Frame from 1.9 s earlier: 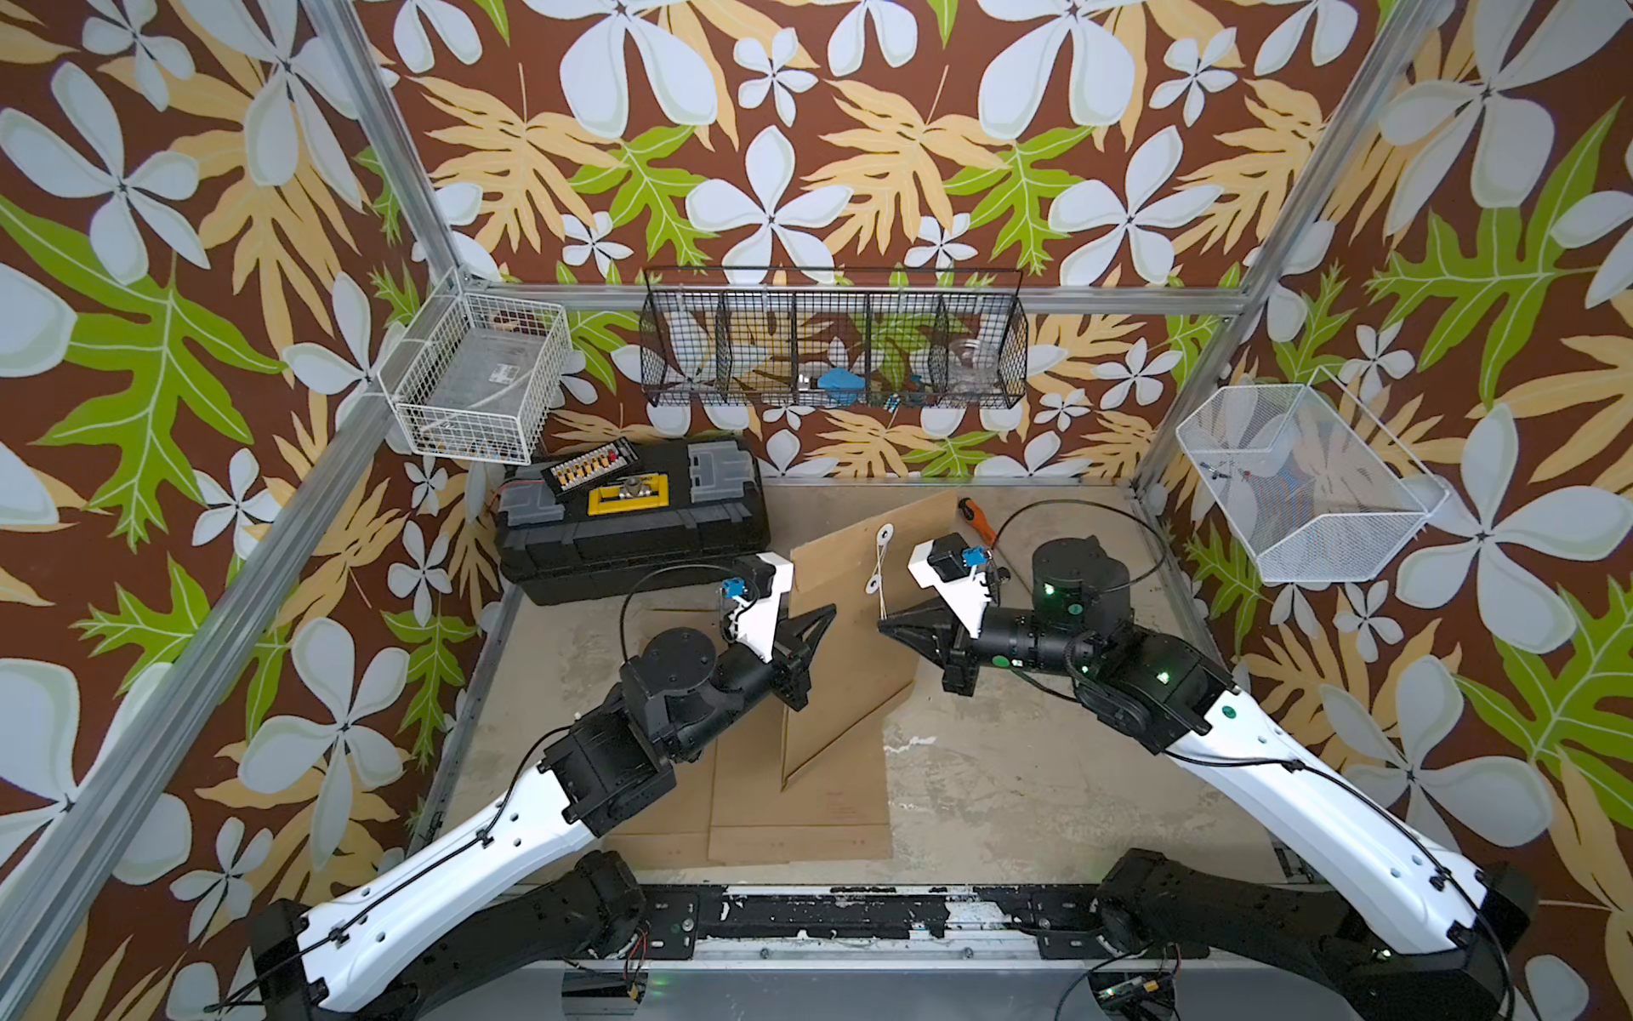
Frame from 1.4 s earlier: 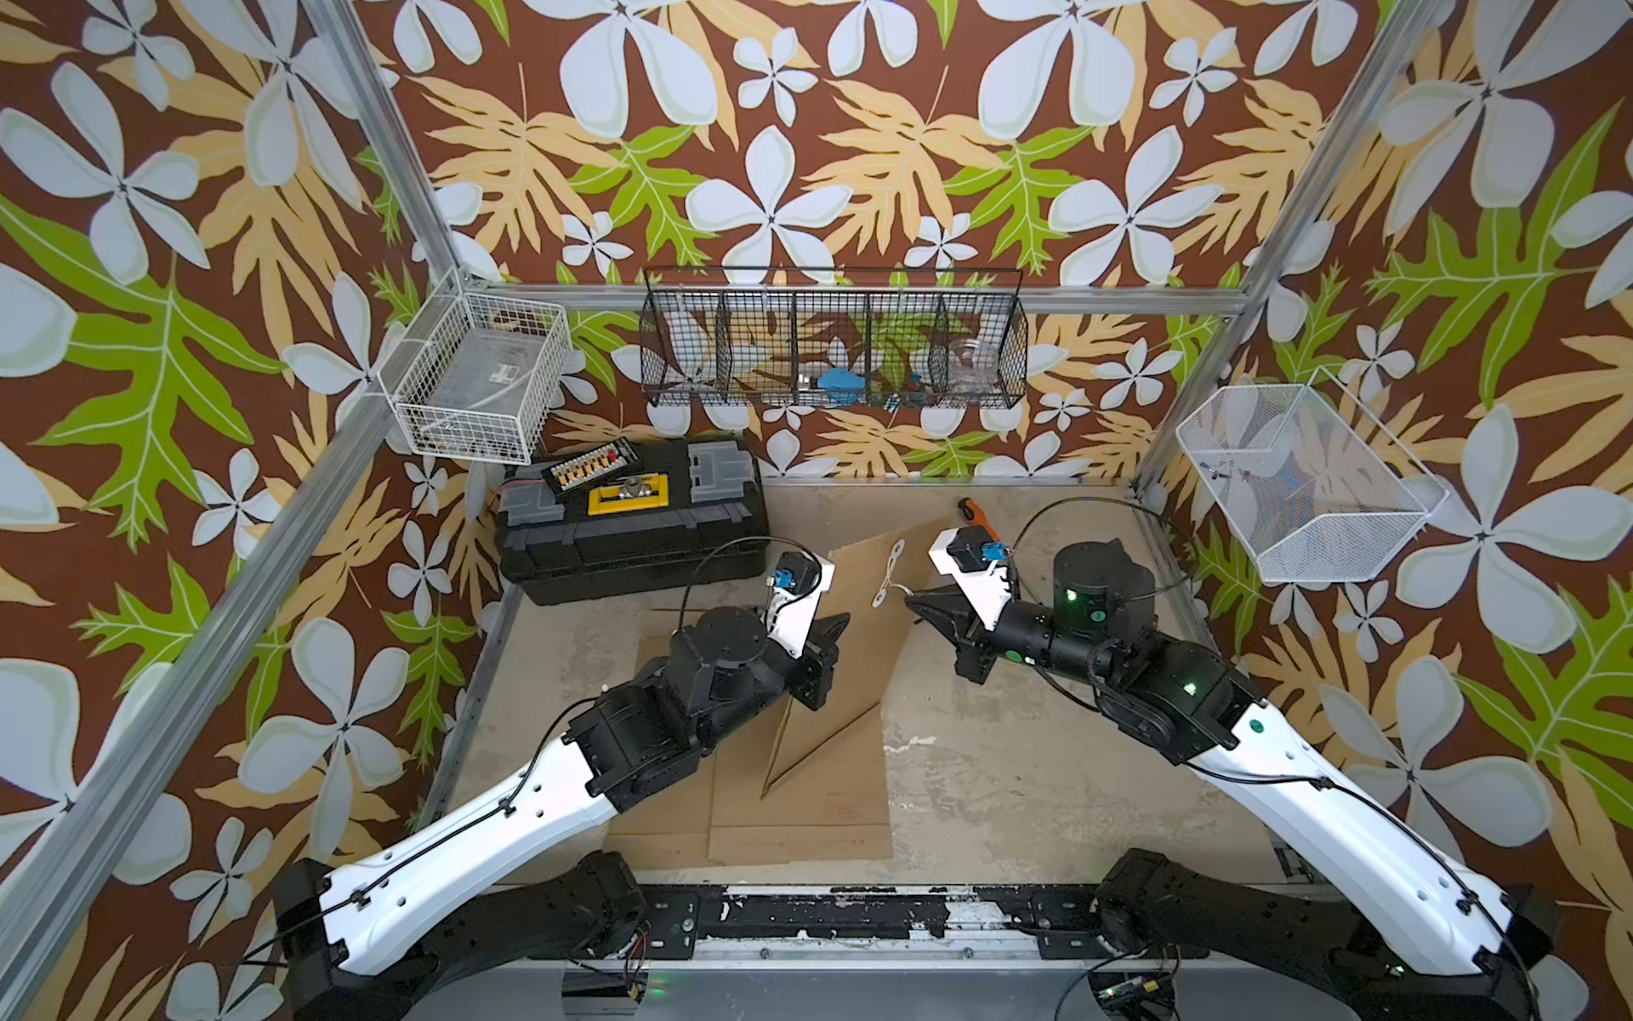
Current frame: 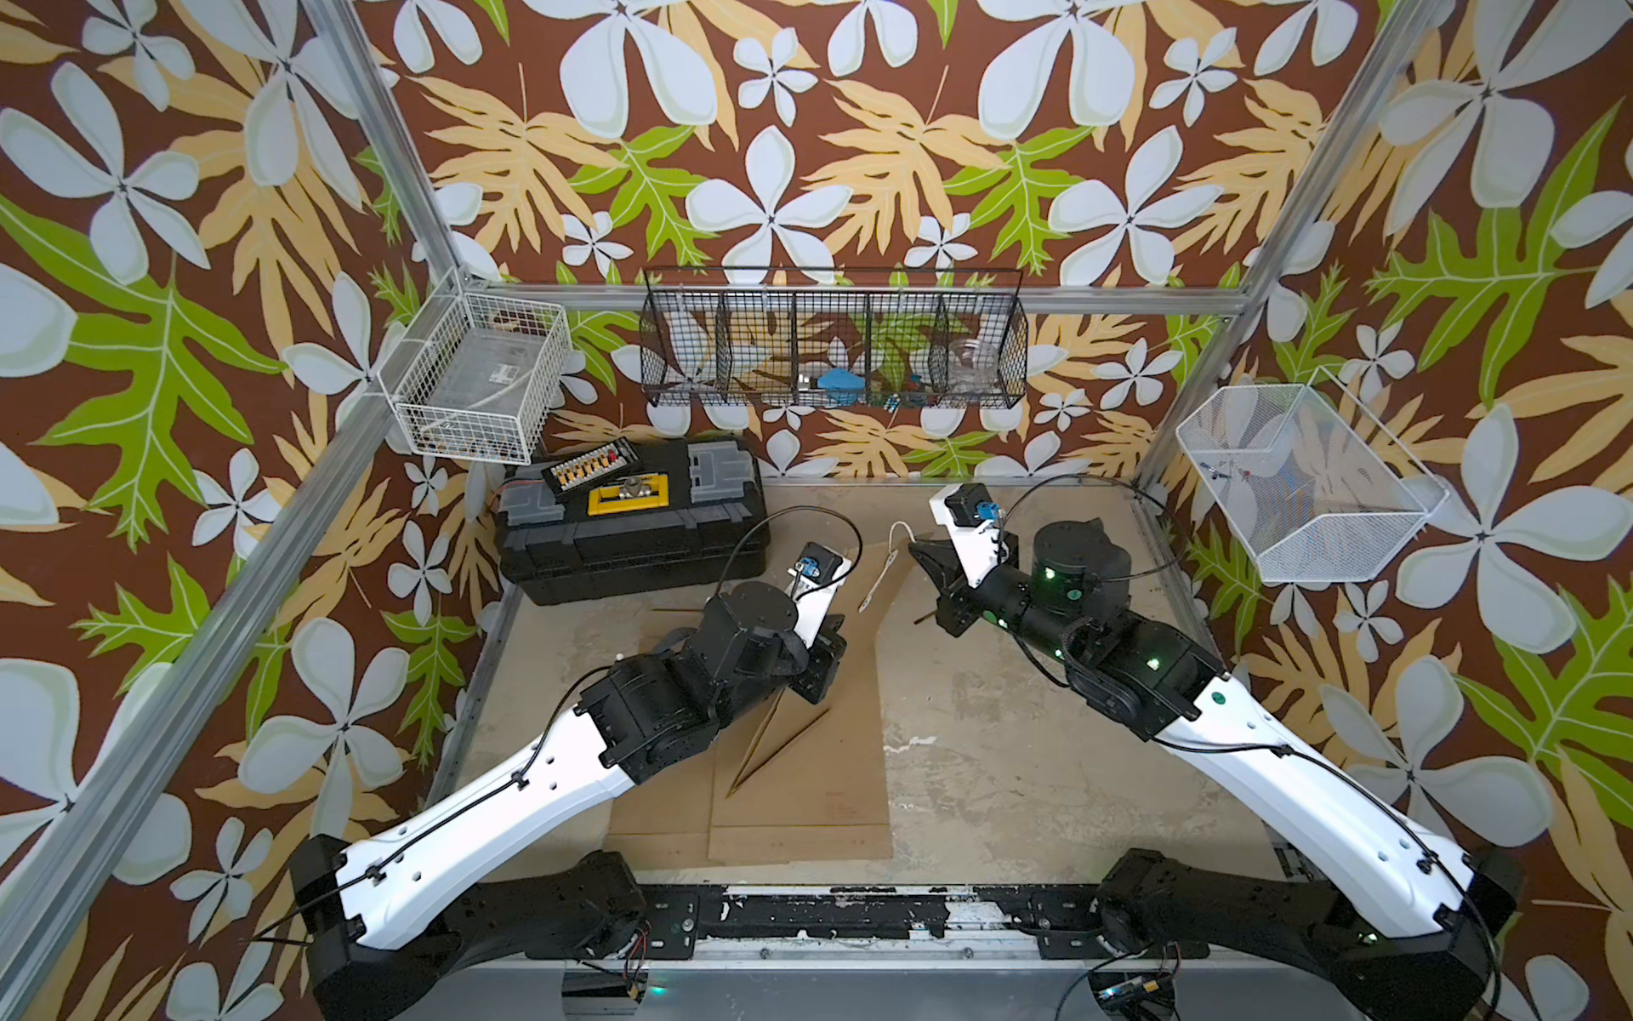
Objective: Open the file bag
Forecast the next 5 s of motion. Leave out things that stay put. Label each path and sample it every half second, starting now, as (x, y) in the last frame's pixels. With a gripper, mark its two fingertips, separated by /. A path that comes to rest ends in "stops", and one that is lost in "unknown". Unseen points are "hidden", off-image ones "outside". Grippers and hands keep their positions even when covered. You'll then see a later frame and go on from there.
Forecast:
brown paper file bag: (827, 653) (842, 662) (848, 664) (857, 665) (869, 666) (876, 663) (879, 658) (874, 640) (867, 620) (867, 609) (866, 601)
robot's left gripper: (840, 620)/(842, 621) (842, 624)/(845, 625) (841, 619)/(843, 621) (837, 621)/(840, 623) (853, 628)/(856, 630) (860, 623)/(863, 625) (862, 622)/(864, 623) (859, 620)/(861, 622) (841, 583)/(843, 584) (842, 570)/(844, 571) (839, 564)/(842, 565)
robot's right gripper: (910, 548)/(911, 547) (932, 548)/(933, 547) (953, 557)/(954, 556) (958, 572)/(959, 571) (967, 570)/(969, 570) (956, 598)/(956, 597) (947, 613)/(948, 613) (940, 632)/(941, 631) (940, 634)/(941, 633) (940, 641)/(941, 640) (925, 655)/(925, 654)

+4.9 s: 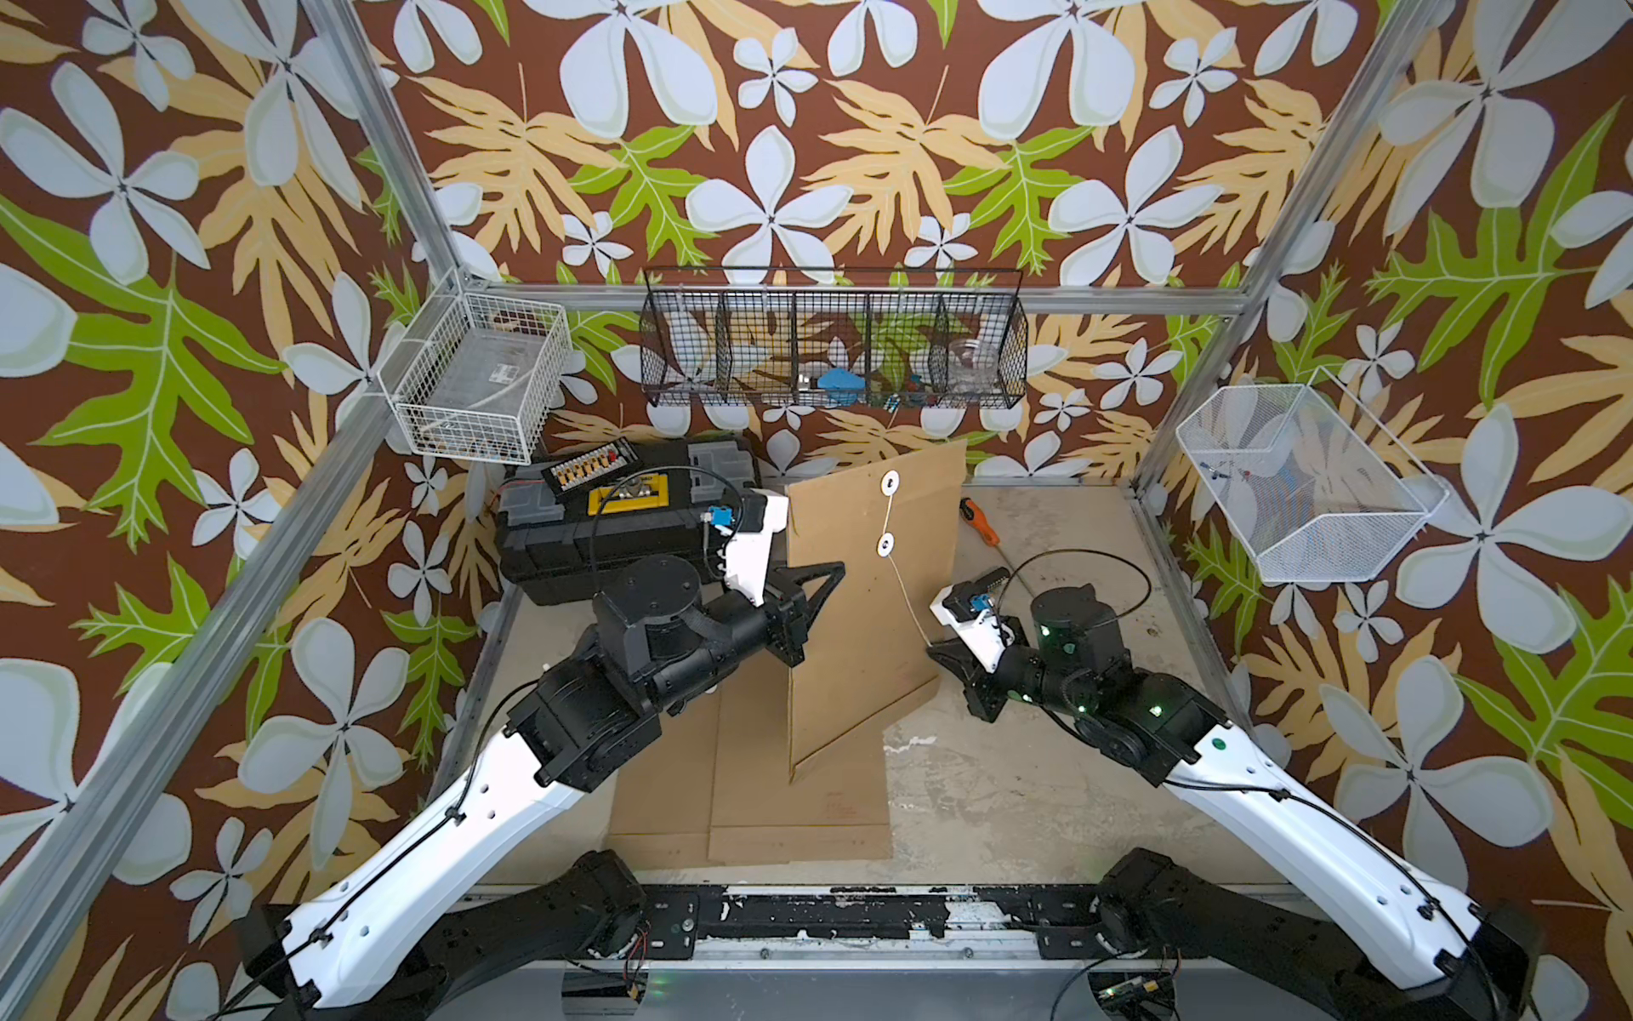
brown paper file bag: (867, 605) (858, 583) (852, 567) (848, 562) (847, 563) (845, 565) (839, 576) (831, 601) (825, 629) (831, 640) (842, 649)
robot's left gripper: (840, 566)/(842, 567) (835, 561)/(837, 562) (829, 530)/(832, 531) (829, 530)/(832, 531) (831, 533)/(834, 533) (832, 534)/(834, 535) (820, 547)/(822, 548) (807, 578)/(809, 579) (803, 598)/(805, 599) (813, 612)/(815, 614) (821, 622)/(824, 624)
robot's right gripper: (929, 652)/(929, 651) (899, 639)/(899, 638) (862, 641)/(862, 640) (849, 652)/(849, 650) (848, 662)/(848, 661) (847, 672)/(847, 670) (886, 622)/(887, 621) (1006, 546)/(1008, 546) (1048, 501)/(1049, 501) (1065, 496)/(1067, 496) (1069, 503)/(1070, 503)

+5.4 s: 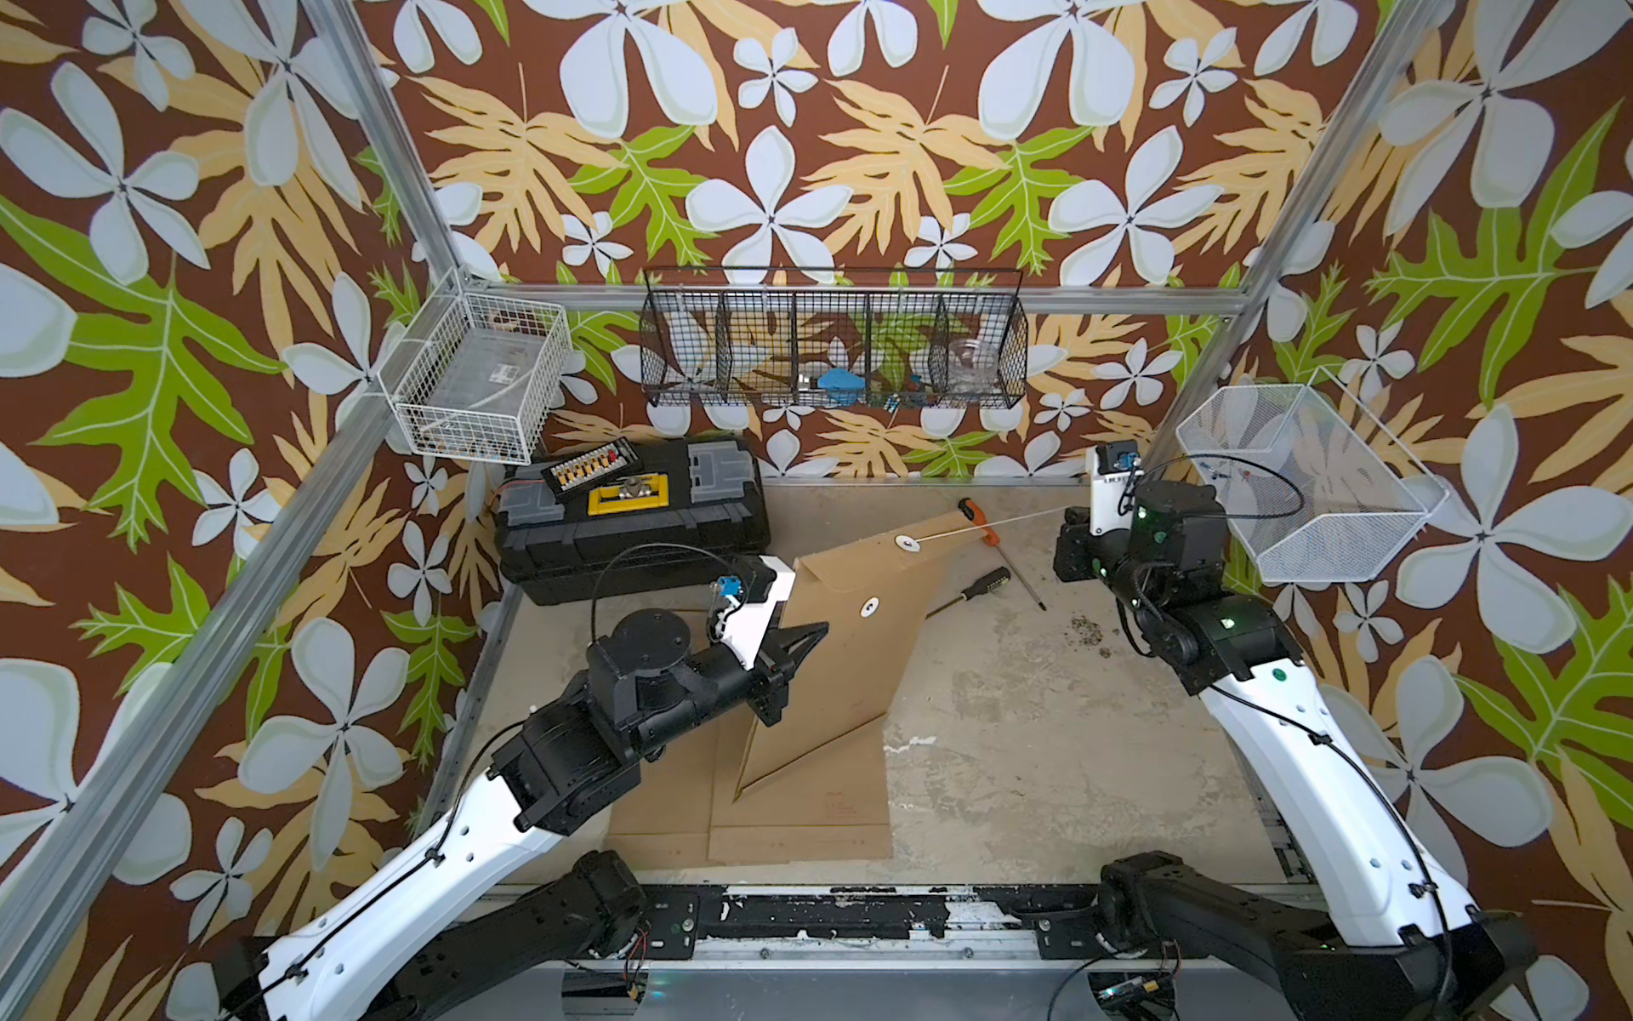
brown paper file bag: (850, 653) (873, 687) (876, 698) (874, 682) (857, 646) (840, 610) (815, 577) (788, 545) (760, 513) (786, 531) (811, 549)
robot's left gripper: (825, 625)/(827, 627) (859, 655)/(861, 658) (876, 669)/(877, 671) (890, 663)/(892, 665) (884, 653)/(886, 655) (841, 574)/(844, 576) (804, 537)/(807, 539) (753, 517)/(756, 518) (731, 513)/(735, 514) (739, 526)/(742, 527) (770, 545)/(773, 546)
robot's right gripper: (1068, 512)/(1070, 512) (1059, 481)/(1060, 481) (1039, 425)/(1040, 425) (1024, 432)/(1024, 431) (1034, 451)/(1035, 450) (1050, 536)/(1050, 535) (1035, 592)/(1035, 590) (1023, 606)/(1023, 605) (1016, 598)/(1017, 597) (1027, 571)/(1028, 570) (1023, 576)/(1024, 576)

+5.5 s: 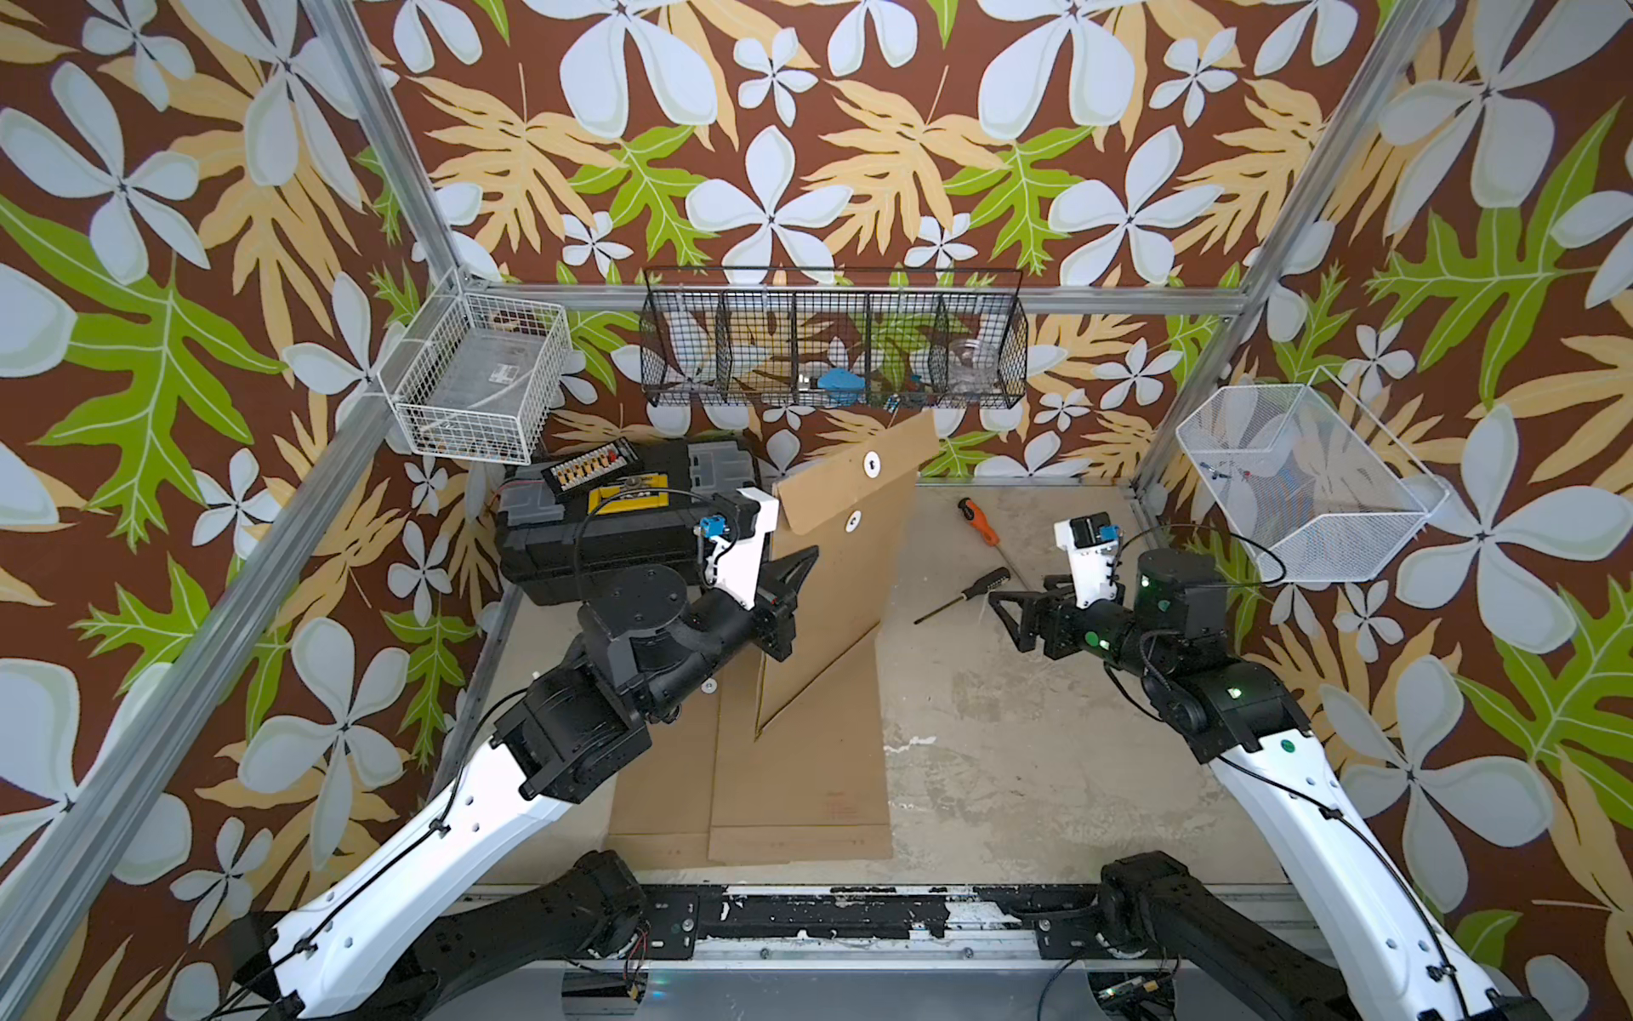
brown paper file bag: (837, 567) (848, 579) (862, 608) (878, 641) (880, 651) (875, 659) (875, 659) (884, 640) (903, 592) (932, 605) (908, 684)
robot's left gripper: (813, 549)/(816, 551) (820, 554)/(822, 556) (839, 573)/(841, 575) (852, 599)/(854, 601) (856, 610)/(857, 613) (853, 628)/(854, 630) (846, 635)/(847, 637) (843, 635)/(843, 638) (779, 590)/(836, 627) (764, 639)/(781, 640) (776, 654)/(778, 654)
robot's right gripper: (992, 597)/(1042, 582) (1005, 621)/(1066, 608) (974, 588)/(1014, 569) (981, 564)/(1020, 535) (1002, 547)/(1044, 515) (993, 540)/(1018, 504) (984, 565)/(986, 537) (989, 563)/(989, 560) (984, 542)/(985, 541) (995, 564)/(995, 563) (978, 662)/(978, 661)

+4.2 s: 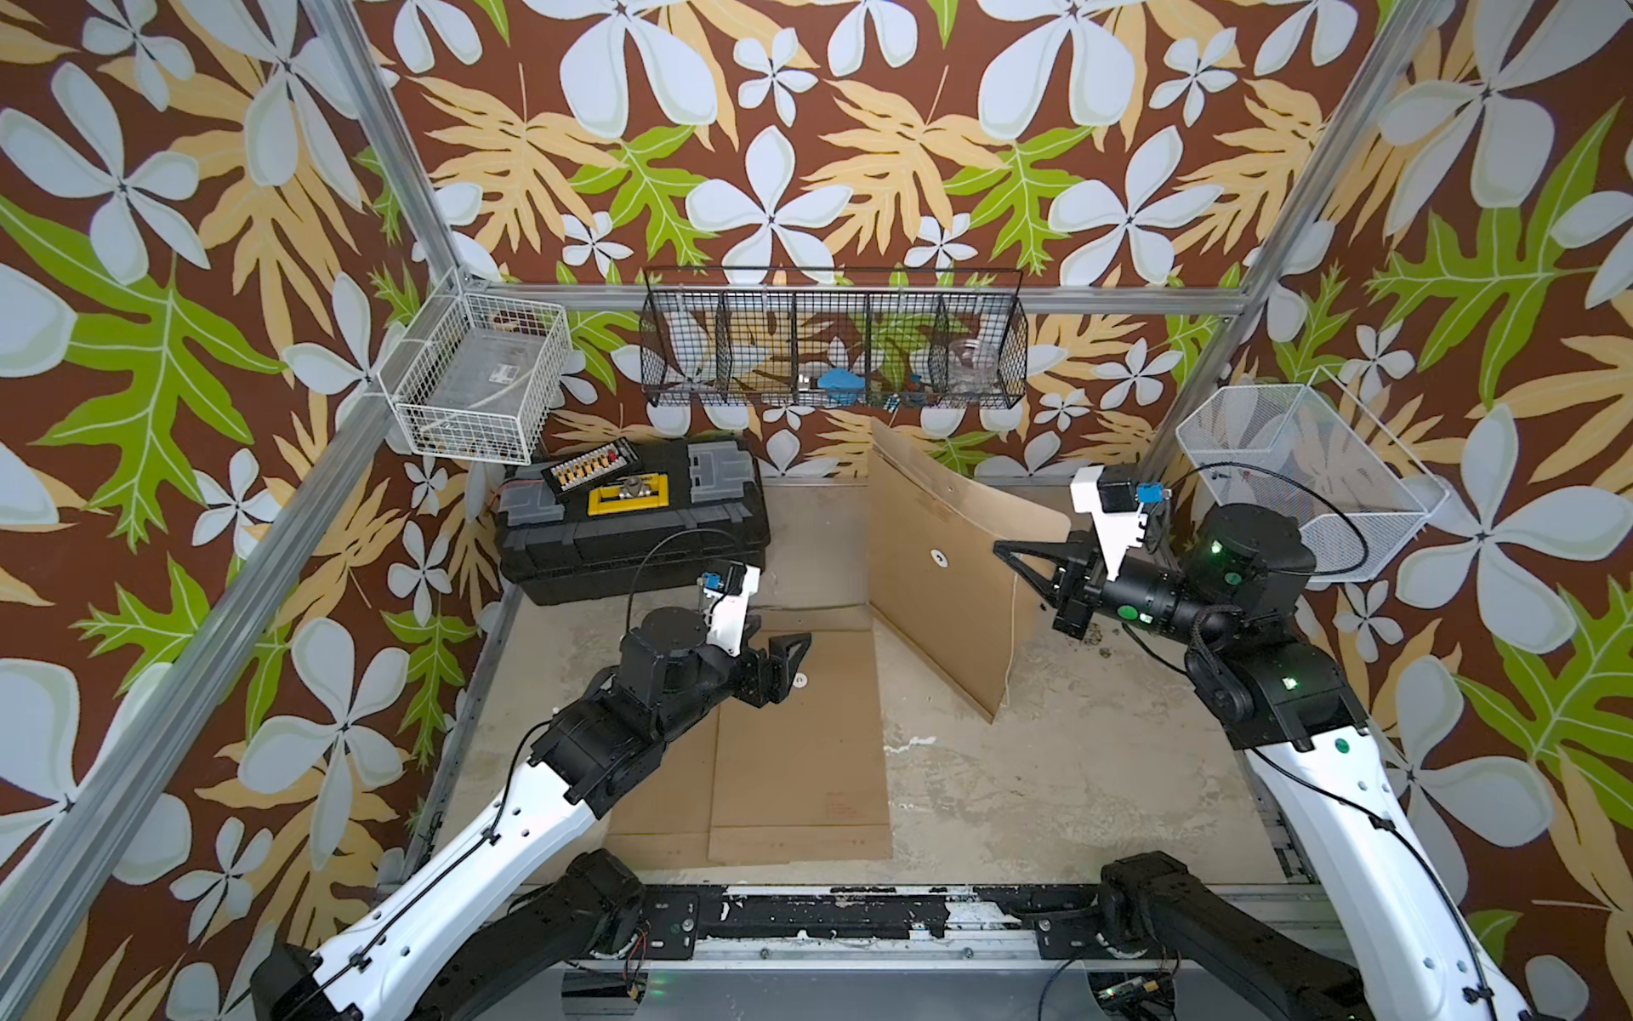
brown paper file bag: (952, 572) (919, 628) (902, 722) stops
robot's left gripper: (762, 621)/(809, 638) (773, 648)/(778, 648) (776, 666)/(777, 666) (774, 673)/(776, 673) (777, 664)/(779, 663) (780, 648)/(782, 648) (741, 608)/(792, 600) (620, 647)/(690, 638) (609, 671)/(679, 662) (610, 640)/(678, 635) (616, 628)/(682, 624)
robot's right gripper: (996, 546)/(997, 545) (981, 598)/(981, 597) (948, 630)/(949, 629) (930, 616)/(931, 616) (923, 622)/(925, 622) (916, 625)/(950, 615) (949, 585)/(1005, 574) (1017, 603)/(1082, 603) (1033, 615)/(1099, 614) (1023, 620)/(1087, 615) (1029, 631)/(1093, 629)

